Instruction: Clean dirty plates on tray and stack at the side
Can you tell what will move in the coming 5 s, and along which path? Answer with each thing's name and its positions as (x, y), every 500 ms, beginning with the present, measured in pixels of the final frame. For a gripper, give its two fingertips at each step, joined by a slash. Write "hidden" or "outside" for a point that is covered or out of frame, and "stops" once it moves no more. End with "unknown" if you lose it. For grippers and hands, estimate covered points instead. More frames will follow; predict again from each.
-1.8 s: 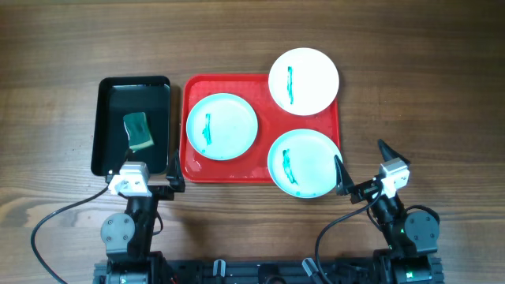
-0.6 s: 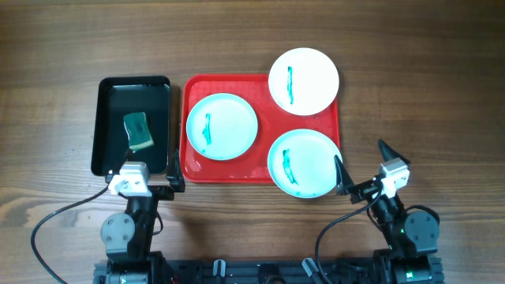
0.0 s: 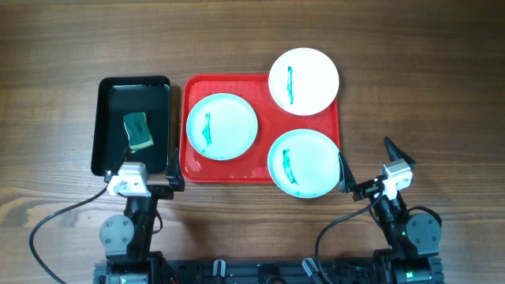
green and yellow sponge: (138, 131) (138, 131) (138, 131) (138, 131) (138, 131) (139, 132) (142, 135) (160, 116) (176, 110) (191, 114) (201, 120)
robot's left gripper: (130, 148)/(173, 147) (117, 129)/(164, 128) (121, 100)/(164, 92) (119, 117)/(151, 104) (124, 132)/(141, 125) (134, 134)/(143, 131) (142, 137)/(142, 137) (146, 108)/(146, 108) (180, 101)/(180, 101) (193, 105)/(193, 105) (199, 116)/(199, 116)
robot's right gripper: (340, 152)/(383, 138) (339, 122)/(384, 100) (328, 92)/(366, 76) (296, 92)/(324, 88) (264, 100)/(289, 96) (265, 98)/(289, 95) (269, 96)/(283, 94) (264, 101)/(277, 100) (259, 119)/(270, 119) (250, 129)/(253, 129) (252, 129)/(252, 129)

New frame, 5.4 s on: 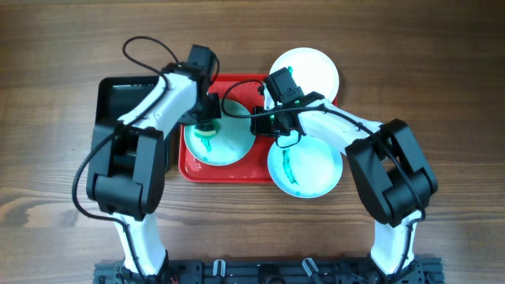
green and yellow sponge: (206, 126) (209, 131) (212, 130) (208, 120) (218, 117) (213, 122) (205, 130) (208, 133) (212, 132) (219, 118) (217, 119)
pale green plate: (219, 132) (221, 130) (223, 124) (224, 120) (224, 121) (223, 125) (223, 128) (224, 127) (224, 126) (223, 124) (219, 126)
robot's left gripper: (206, 121)/(206, 121) (230, 123)/(230, 123) (213, 129)/(213, 129) (200, 114)/(200, 114) (234, 124)/(234, 124) (204, 112)/(204, 112) (230, 132)/(231, 132) (212, 108)/(212, 108) (233, 135)/(233, 135) (220, 111)/(220, 111) (214, 115)/(214, 115)
robot's right gripper: (252, 129)/(252, 129) (256, 126)/(256, 126) (254, 126)/(255, 126) (257, 123)/(257, 124) (257, 124)/(258, 124) (257, 124)/(257, 124) (256, 124)/(256, 125) (257, 124)/(257, 124) (257, 124)/(257, 124) (257, 123)/(257, 123) (250, 117)/(256, 117)

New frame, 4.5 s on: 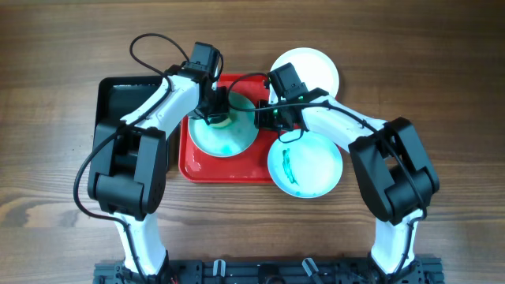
green and yellow sponge: (219, 118) (217, 119) (208, 107) (186, 92) (170, 92) (170, 92) (170, 92) (170, 93) (172, 94) (176, 95) (177, 96)
pale green plate: (223, 124) (219, 126) (222, 127) (238, 117) (249, 105) (249, 101) (249, 97) (281, 95) (355, 84) (380, 105) (378, 116)
robot's left gripper: (218, 112)/(218, 112) (214, 115)/(214, 115) (212, 116)/(212, 116) (175, 79)/(175, 79) (164, 81)/(164, 81) (164, 82)/(164, 82) (164, 83)/(164, 83) (164, 83)/(164, 83) (164, 85)/(165, 85) (170, 85)/(170, 85) (171, 86)/(172, 86)
robot's right gripper: (256, 121)/(257, 122) (249, 117)/(255, 117) (252, 125)/(253, 125) (280, 103)/(281, 103) (280, 90)/(280, 90) (271, 85)/(271, 85) (269, 87)/(269, 87) (291, 93)/(291, 93) (413, 93)/(413, 93) (412, 127)/(412, 127) (388, 134)/(399, 142)

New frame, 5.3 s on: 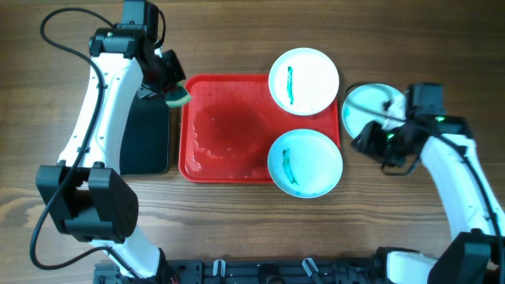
green and yellow sponge: (178, 96) (178, 96) (178, 96) (178, 96) (178, 96) (182, 98) (188, 100) (202, 106) (208, 120) (223, 134) (222, 130)
light blue plate: (305, 163) (305, 163) (305, 163) (299, 161) (253, 134) (237, 127) (227, 124) stops
robot's left gripper: (172, 86)/(173, 86) (173, 87)/(173, 87) (173, 87)/(173, 87) (173, 87)/(173, 87) (173, 87)/(173, 87) (173, 87)/(173, 87) (184, 90)/(184, 90) (200, 96)/(200, 96) (209, 114)/(209, 114) (235, 137)/(235, 137) (209, 128)/(209, 128)
robot's right gripper: (352, 145)/(366, 151) (333, 165)/(343, 168) (339, 164)/(344, 165) (334, 164)/(335, 164) (279, 134)/(279, 134) (254, 128)/(264, 131) (258, 120)/(265, 120) (260, 120)/(260, 120) stops

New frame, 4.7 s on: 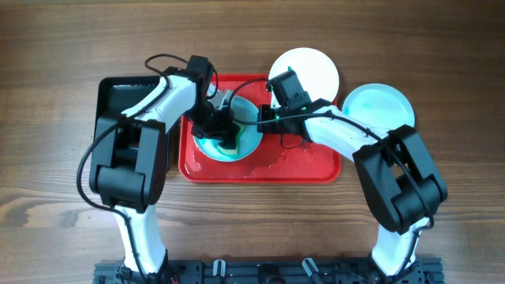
green and yellow sponge: (230, 140) (217, 122) (218, 125) (229, 141) (211, 120) (231, 119) (234, 132) (208, 123) (212, 92) (198, 84) (191, 90)
light blue plate: (228, 128) (227, 120) (226, 119) (225, 124) (226, 116) (230, 117) (229, 124) (226, 120) (230, 121) (235, 131) (272, 126)
robot's left gripper: (232, 139)/(232, 139) (203, 117)/(203, 117) (244, 119)/(244, 119) (229, 139)/(229, 139) (211, 114)/(211, 114) (239, 106)/(239, 106) (244, 135)/(244, 135) (203, 115)/(203, 115) (226, 99)/(226, 99) (188, 72)/(188, 72) (188, 84)/(188, 84)
robot's right gripper: (260, 122)/(260, 122) (258, 122)/(258, 122) (263, 119)/(263, 119) (259, 121)/(260, 121) (260, 120)/(260, 120) (263, 118)/(263, 118) (261, 120)/(261, 120) (259, 121)/(260, 121) (263, 119)/(263, 119) (259, 127)/(259, 127) (319, 115)/(319, 115)

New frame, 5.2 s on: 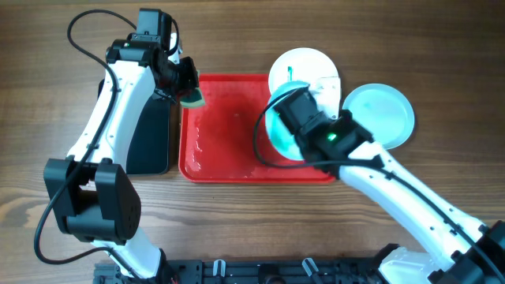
light blue plate: (295, 120) (306, 98) (297, 100) (278, 130) (350, 98) (384, 115) (378, 114) stops
white plate: (304, 81) (304, 81) (304, 81) (304, 81) (304, 81) (304, 81) (304, 81) (304, 81) (293, 97) (279, 121) (277, 126)
robot's right gripper: (331, 116)/(332, 116) (333, 104)/(333, 104) (329, 99)/(329, 99) (294, 127)/(294, 127) (409, 107)/(409, 107) (413, 135)/(415, 137) (385, 103)/(396, 113) (327, 97)/(336, 104) (318, 113)/(318, 113) (305, 131)/(313, 133) (307, 105)/(318, 104)

